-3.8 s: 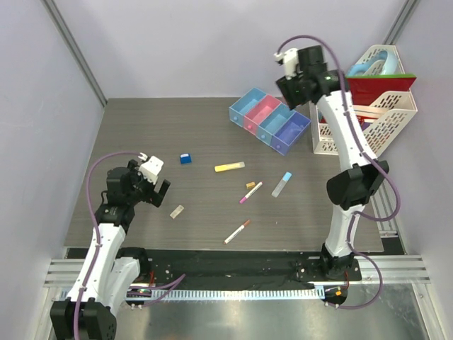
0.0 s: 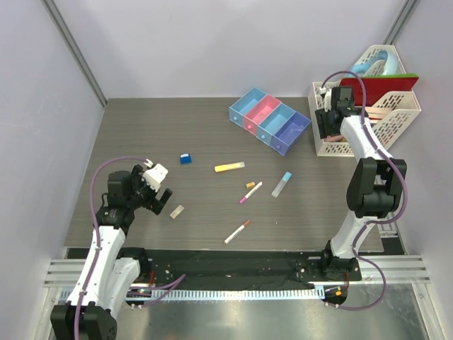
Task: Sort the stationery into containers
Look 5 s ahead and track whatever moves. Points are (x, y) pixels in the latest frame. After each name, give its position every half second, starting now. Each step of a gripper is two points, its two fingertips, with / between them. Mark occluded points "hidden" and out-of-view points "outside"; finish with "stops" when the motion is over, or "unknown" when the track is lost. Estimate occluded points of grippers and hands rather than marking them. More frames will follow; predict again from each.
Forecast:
four-compartment blue, pink and purple organizer: (270, 121) (270, 121) (270, 121) (270, 121) (269, 121) (263, 125) (248, 133) (235, 138) (231, 139) stops
robot's left gripper: (147, 181)/(167, 197) (148, 182)/(167, 198) (157, 173)/(175, 189) (164, 157)/(182, 173) (163, 159)/(181, 176) (162, 163)/(181, 180) (162, 166)/(180, 183) (162, 172)/(180, 189) (168, 177)/(182, 194) (173, 157)/(185, 176) (173, 161)/(185, 181)
robot's right gripper: (326, 136)/(342, 132) (324, 136)/(344, 131) (294, 116)/(314, 108) (268, 113)/(283, 112) (256, 115)/(271, 115) (253, 122)/(267, 120) (238, 137)/(252, 133) (221, 143)/(234, 136) (227, 136)/(242, 125) (261, 151)/(276, 138) (277, 176)/(295, 171)

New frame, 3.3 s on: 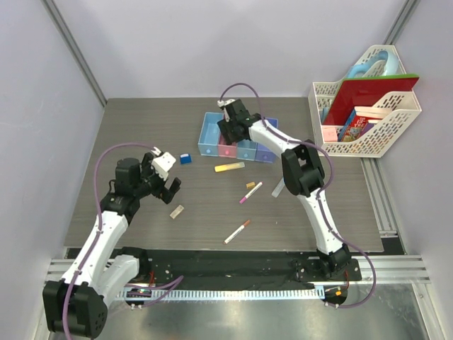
blue highlighter: (282, 184) (282, 184) (282, 184) (282, 184) (282, 184) (281, 184) (280, 183) (278, 167) (266, 132) (260, 137) (261, 138)
robot's left gripper: (162, 170)/(180, 187) (163, 174)/(180, 192) (172, 160)/(185, 178) (172, 165)/(184, 184) (173, 160)/(186, 181) (171, 163)/(184, 184) (168, 160)/(181, 182) (167, 164)/(181, 186) (164, 171)/(179, 192) stops
robot's right gripper: (228, 142)/(241, 136) (222, 143)/(236, 134) (242, 135)/(258, 120) (280, 174)/(297, 167) (277, 180)/(293, 176) (275, 184)/(288, 182) (277, 179)/(281, 178) (278, 168)/(282, 168) (261, 125)/(265, 125) (257, 135)/(261, 134) (253, 134)/(263, 133)

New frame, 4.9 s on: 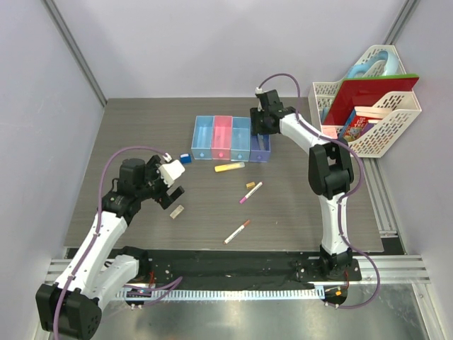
yellow highlighter: (229, 167) (229, 167) (229, 167) hidden (229, 167) (229, 166) (228, 167) (229, 173) (250, 121) (257, 122) (260, 130)
robot's left gripper: (163, 172)/(178, 193) (160, 172)/(176, 192) (155, 172)/(173, 191) (152, 174)/(170, 192) (151, 178)/(170, 196) (151, 179)/(169, 196) (151, 179)/(169, 196) (151, 180)/(169, 198) (153, 182)/(171, 201) (154, 187)/(171, 206) (155, 189)/(171, 208)
robot's right gripper: (252, 134)/(263, 133) (245, 132)/(254, 123) (235, 171)/(238, 157) (230, 184)/(230, 171) (224, 179)/(225, 165) (226, 174)/(227, 161) (229, 170)/(229, 167) (230, 177)/(230, 175) (246, 120)/(249, 119) (256, 121)/(258, 121) (259, 132)/(261, 131)

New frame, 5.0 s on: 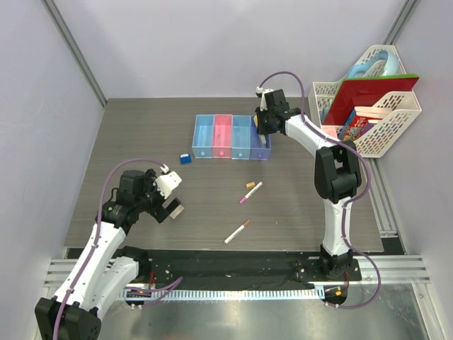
white marker with pink cap: (251, 193) (251, 193) (251, 193) (251, 193) hidden hidden hidden (251, 193) (253, 194) (254, 176) (253, 142)
robot's left gripper: (155, 189)/(171, 208) (155, 189)/(171, 209) (157, 177)/(174, 195) (152, 179)/(171, 198) (146, 187)/(165, 206) (146, 191)/(165, 209) (146, 193)/(165, 211) (146, 194)/(165, 212) (146, 192)/(165, 210) (161, 196)/(176, 216) (192, 194)/(201, 217)
robot's right gripper: (259, 132)/(261, 131) (257, 132)/(263, 131) (252, 136)/(259, 134) (258, 182)/(262, 170) (255, 216)/(254, 201) (247, 209)/(245, 192) (243, 206)/(240, 193) (244, 200)/(243, 189) (246, 193)/(246, 193) (243, 184)/(243, 183) (248, 128)/(249, 127)

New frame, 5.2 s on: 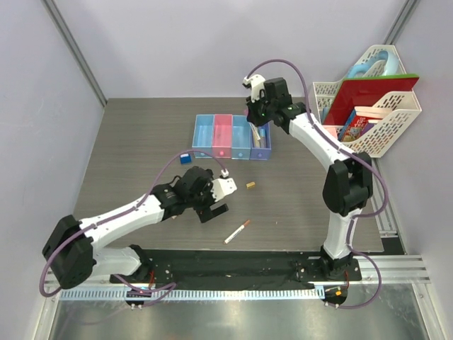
white marker with pink cap: (252, 125) (245, 124) (240, 124) (242, 129) (244, 133) (245, 137) stops
white marker with orange cap: (237, 232) (237, 232) (239, 234) (245, 242) (249, 246) (252, 250) (252, 250) (252, 250) (251, 248) (251, 246) (243, 217)
robot's left gripper: (206, 189)/(216, 212) (226, 199)/(233, 224) (233, 204)/(239, 228) (234, 207)/(239, 232) (235, 201)/(241, 226) (244, 209)/(251, 234) (250, 224)/(257, 251) (249, 234)/(255, 259) (252, 238)/(256, 256) (254, 245)/(255, 249) (254, 243)/(254, 243)
robot's right gripper: (248, 119)/(249, 119) (236, 118)/(237, 117) (238, 119)/(238, 118) (238, 124)/(240, 123) (233, 128)/(247, 122) (265, 110)/(282, 102) (292, 123)/(311, 117) (298, 120)/(318, 114) (299, 120)/(320, 114) stops

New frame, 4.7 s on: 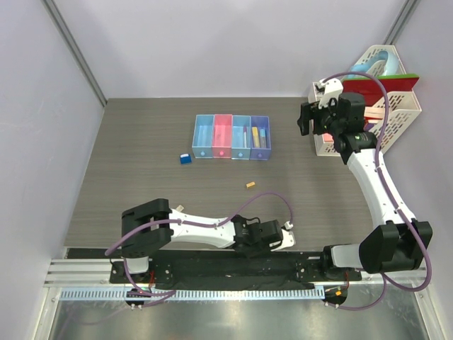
white marker with orange cap: hidden (243, 217) (239, 163) (239, 124) (240, 119) (243, 122) (243, 123) (236, 137) stops
robot's left gripper: (255, 247)/(255, 248) (244, 219)/(244, 220) (241, 163)/(241, 163) (236, 116)/(237, 116) (245, 119)/(245, 119) (244, 122)/(244, 122) (243, 123)/(245, 124) (240, 122)/(247, 125) (231, 110)/(239, 114) (190, 133)/(203, 140) (182, 158)/(193, 169)
robot's right gripper: (299, 121)/(320, 115) (302, 121)/(324, 116) (308, 127)/(330, 123) (300, 145)/(322, 141) (297, 151)/(318, 146) (296, 151)/(317, 146) (297, 150)/(318, 145) (297, 150)/(318, 144) (296, 149)/(318, 144) (285, 141)/(304, 134) (250, 184)/(261, 168)

